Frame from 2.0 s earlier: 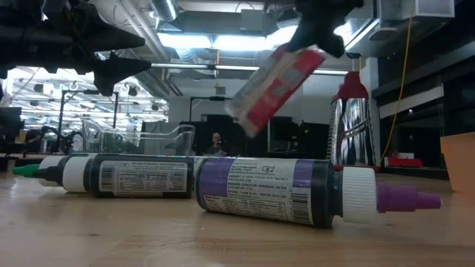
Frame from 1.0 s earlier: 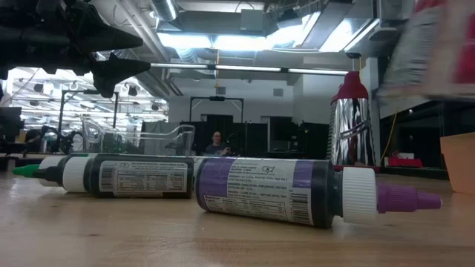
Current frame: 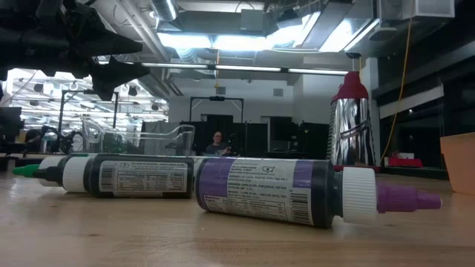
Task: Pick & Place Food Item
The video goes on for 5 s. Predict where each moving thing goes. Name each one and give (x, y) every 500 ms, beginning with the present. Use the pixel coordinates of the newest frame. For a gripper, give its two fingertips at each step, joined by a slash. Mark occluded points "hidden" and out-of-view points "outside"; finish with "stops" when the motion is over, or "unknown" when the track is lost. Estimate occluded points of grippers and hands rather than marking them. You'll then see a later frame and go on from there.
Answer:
green food coloring bottle: (177, 168) (177, 168) (177, 168) (177, 168) (177, 168) (177, 168) (177, 168) (177, 168) (178, 164) (183, 145) (161, 93)
robot's left gripper: (150, 69)/(142, 49) (150, 69)/(142, 49) (149, 68)/(142, 49) (153, 81)/(142, 69) (163, 94)/(148, 92) (179, 131)/(158, 136) (179, 152)/(156, 155) (172, 170)/(151, 174) (171, 174)/(157, 177) (173, 165)/(164, 168) (143, 87)/(138, 90)
robot's right gripper: outside outside outside (403, 12)/(404, 43) outside/(367, 22) (338, 50)/(351, 66) (337, 52)/(350, 68) stops

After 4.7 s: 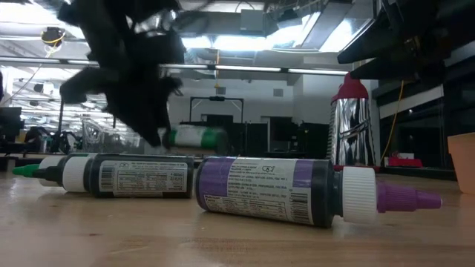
green food coloring bottle: (186, 137) (145, 63) (133, 63) (127, 95) (122, 123) (122, 135) (124, 142) hidden hidden hidden hidden
robot's left gripper: (168, 140)/(160, 143) (127, 56)/(123, 58) (122, 57)/(119, 60) (115, 87)/(111, 89) (115, 110)/(111, 112) (116, 119)/(110, 120) (118, 120)/(111, 121) (121, 118)/(113, 120) (161, 98)/(158, 99) (192, 40)/(189, 33) (154, 91)/(151, 84)

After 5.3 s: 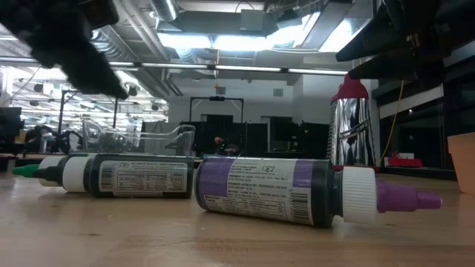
green food coloring bottle: (85, 171) (84, 171) (85, 171) (100, 157) (157, 98) (155, 77) (155, 70) (155, 71) (150, 85) (150, 120) (151, 141)
robot's left gripper: (126, 96)/(118, 84) (89, 158)/(72, 149) (86, 188)/(73, 186) (100, 176)/(91, 175) (152, 105)/(152, 104) (148, 80)/(150, 79) (150, 77)/(152, 76) (149, 78)/(151, 77) (141, 91)/(144, 91) (140, 111)/(144, 111) (146, 134)/(152, 133)
robot's right gripper: (335, 52)/(348, 70) (336, 53)/(348, 71) (335, 53)/(348, 71) (335, 53)/(348, 71) (335, 59)/(347, 76) (332, 60)/(346, 75) outside outside outside outside outside

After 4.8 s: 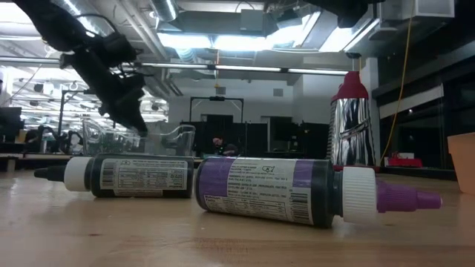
green food coloring bottle: (151, 141) hidden hidden hidden hidden hidden hidden hidden (148, 159) stops
black food coloring bottle: (122, 176) (122, 176) (122, 176) (122, 176) (122, 176) (124, 175) (126, 175) (130, 172) (155, 119) (159, 62) (144, 23)
robot's left gripper: (140, 131)/(145, 131) (165, 117)/(168, 112) (175, 106)/(172, 99) (124, 108)/(114, 95) (98, 150)/(78, 133) (85, 190)/(64, 182) (99, 190)/(84, 183) (101, 189)/(94, 187) (142, 136)/(137, 132) (154, 53)/(153, 50) (137, 40)/(133, 35)

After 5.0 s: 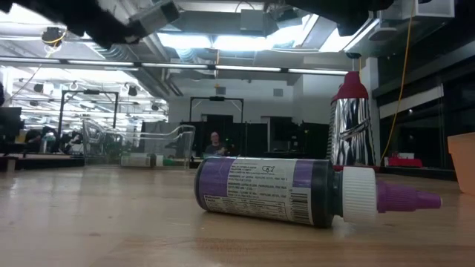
black food coloring bottle: (144, 23) (153, 64) (163, 92) (162, 123) (159, 147) (160, 159) stops
robot's left gripper: (137, 40)/(133, 35) (141, 78)/(141, 75) (153, 100)/(156, 98) (152, 128)/(155, 127) (147, 134)/(153, 133) (179, 104)/(180, 98) (189, 94)/(188, 86) (171, 93)/(170, 82) (202, 99)/(198, 93) (231, 91)/(216, 77) (228, 106)/(213, 97)
robot's right gripper: outside outside outside outside/(272, 2) outside/(272, 3) stops

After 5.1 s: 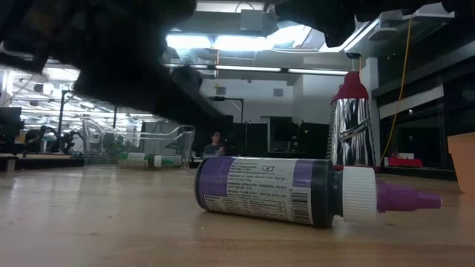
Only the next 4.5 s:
purple food coloring bottle: (303, 192) (304, 192) (306, 192) (287, 173) (264, 148) (219, 117) (168, 84) (152, 91) (148, 104) (145, 126)
robot's left gripper: (228, 126)/(212, 119) (248, 151)/(231, 147) (250, 201)/(233, 204) (257, 190)/(246, 190) (244, 157)/(232, 154) (174, 98)/(169, 95) (146, 88)/(146, 86) (141, 95)/(143, 94) (137, 102)/(140, 100) (135, 127)/(139, 125)

